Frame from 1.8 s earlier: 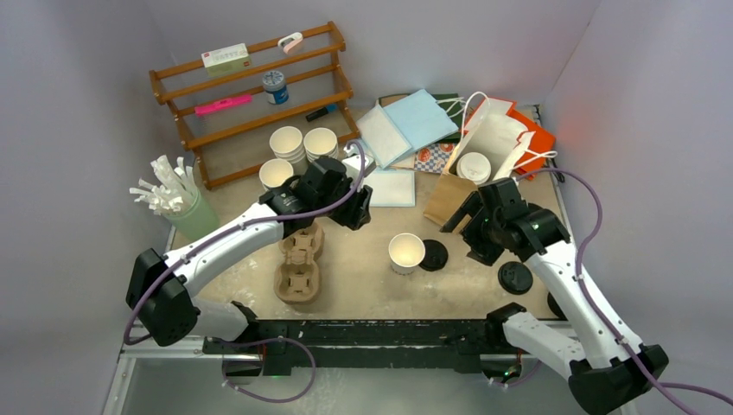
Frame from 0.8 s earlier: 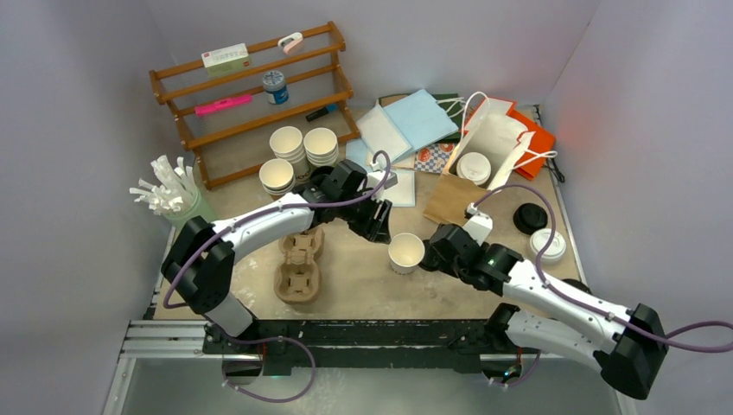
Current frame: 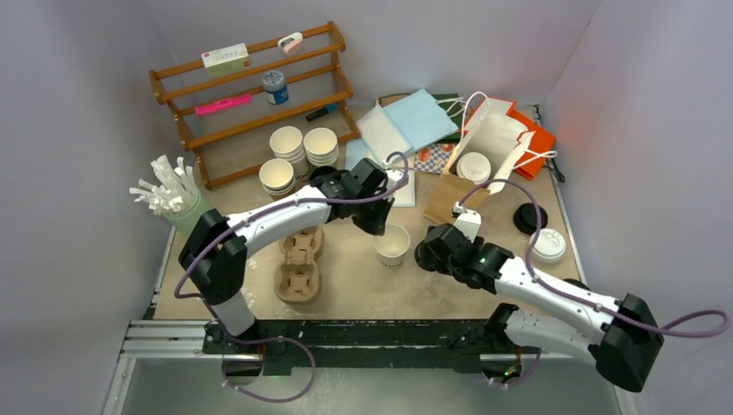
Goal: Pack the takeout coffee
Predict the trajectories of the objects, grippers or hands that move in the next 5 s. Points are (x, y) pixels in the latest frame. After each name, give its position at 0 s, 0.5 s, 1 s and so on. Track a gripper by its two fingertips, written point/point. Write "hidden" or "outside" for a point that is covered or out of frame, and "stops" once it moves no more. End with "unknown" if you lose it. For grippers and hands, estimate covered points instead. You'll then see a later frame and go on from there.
white paper cup: (392, 244) (378, 237) (368, 232) (369, 233) (371, 234) (374, 237) stops
black cup lid: (432, 255) (432, 255) (432, 255) (433, 256) (434, 258) (431, 250) (422, 240) (403, 235) (389, 235) (383, 237) (377, 238)
robot's left gripper: (382, 231)/(383, 232) (358, 221)/(360, 222) (356, 219)/(358, 220) (357, 220)/(359, 221) (359, 221)/(360, 222) (361, 223)/(363, 224) (360, 219)/(369, 223) (341, 205)/(349, 207) (348, 223)/(352, 223) (352, 230)/(354, 230) (356, 234)/(358, 234)
robot's right gripper: (424, 256)/(455, 262) (415, 258)/(447, 263) (420, 245)/(450, 252) (418, 247)/(449, 253) (422, 251)/(451, 257) (423, 250)/(451, 255) (409, 232)/(436, 235) (386, 224)/(415, 223) (375, 231)/(402, 227) (370, 231)/(396, 226) (363, 236)/(391, 229)

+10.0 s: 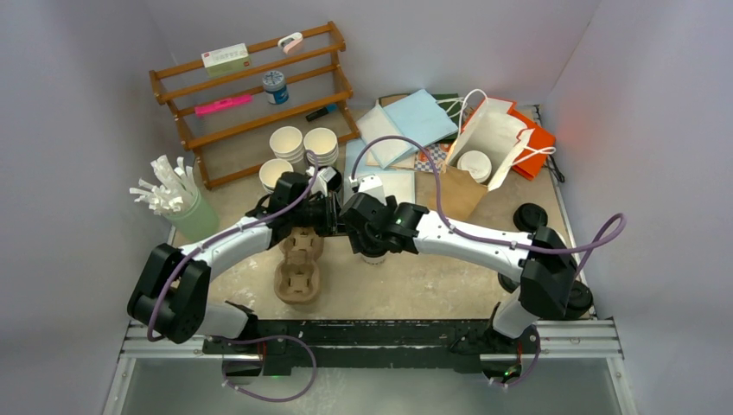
robot's left gripper: (356, 233)/(359, 233) (353, 232)/(357, 231) (338, 236)/(342, 234) (345, 258)/(350, 256) (353, 254)/(357, 251) (356, 255)/(360, 252) stops

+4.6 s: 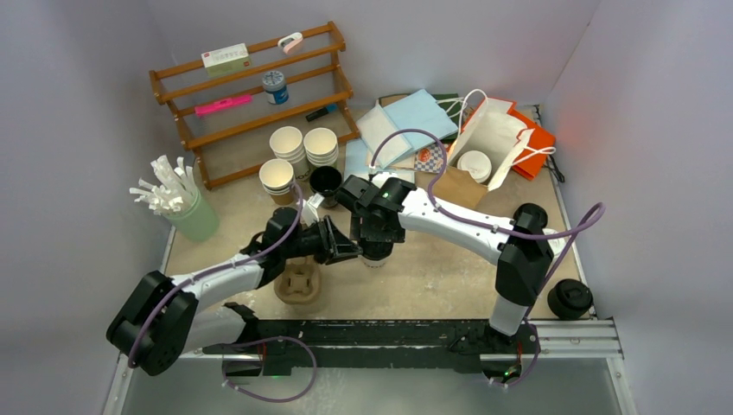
robot's left gripper: (357, 253)/(361, 250) (361, 252)/(363, 249) (360, 256)/(364, 253) (361, 258)/(364, 255) (360, 258)/(364, 255) (360, 251)/(365, 249) (358, 245)/(363, 243) (357, 240)/(363, 237) stops
robot's right gripper: (362, 242)/(390, 243) (363, 242)/(391, 243) (363, 243)/(391, 244) (363, 244)/(391, 244) (363, 243)/(391, 243) (364, 236)/(394, 239) (365, 235)/(399, 239) (369, 230)/(404, 233) (374, 234)/(406, 227) stops

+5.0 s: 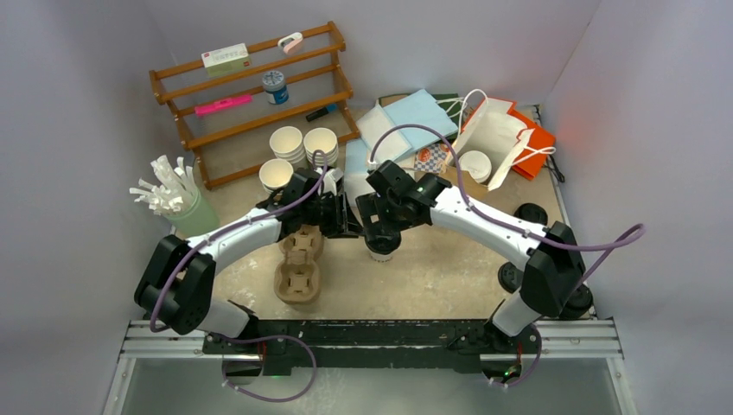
robot's left gripper: (359, 234)/(365, 233) (359, 234)/(366, 232) (360, 234)/(366, 232) (361, 234)/(367, 232) (362, 233)/(368, 231) (362, 233)/(368, 232) (363, 233)/(369, 231) (363, 233)/(369, 231) (366, 230)/(372, 229) (370, 224)/(377, 222) (364, 220)/(373, 219)
robot's right gripper: (370, 235)/(401, 226) (369, 239)/(399, 225) (370, 240)/(399, 226) (371, 242)/(398, 227) (371, 243)/(398, 229) (371, 243)/(397, 230) (372, 247)/(397, 234) (370, 244)/(397, 233) (368, 244)/(401, 236) (365, 255)/(399, 248) (367, 253)/(401, 242)

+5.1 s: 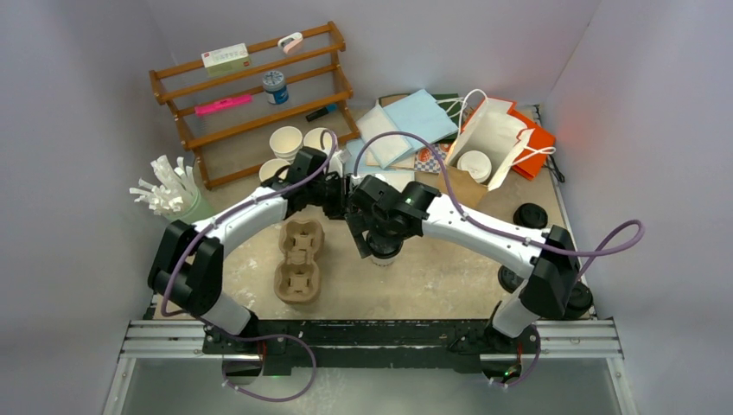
robot's left gripper: (361, 218)/(369, 216) (355, 240)/(363, 237) (360, 239)/(366, 236) (362, 240)/(367, 238) (362, 240)/(367, 238) (363, 238)/(368, 237) (365, 238)/(370, 237) (366, 239)/(371, 237) (367, 238)/(372, 237) (360, 227)/(368, 224) (353, 206)/(362, 203)

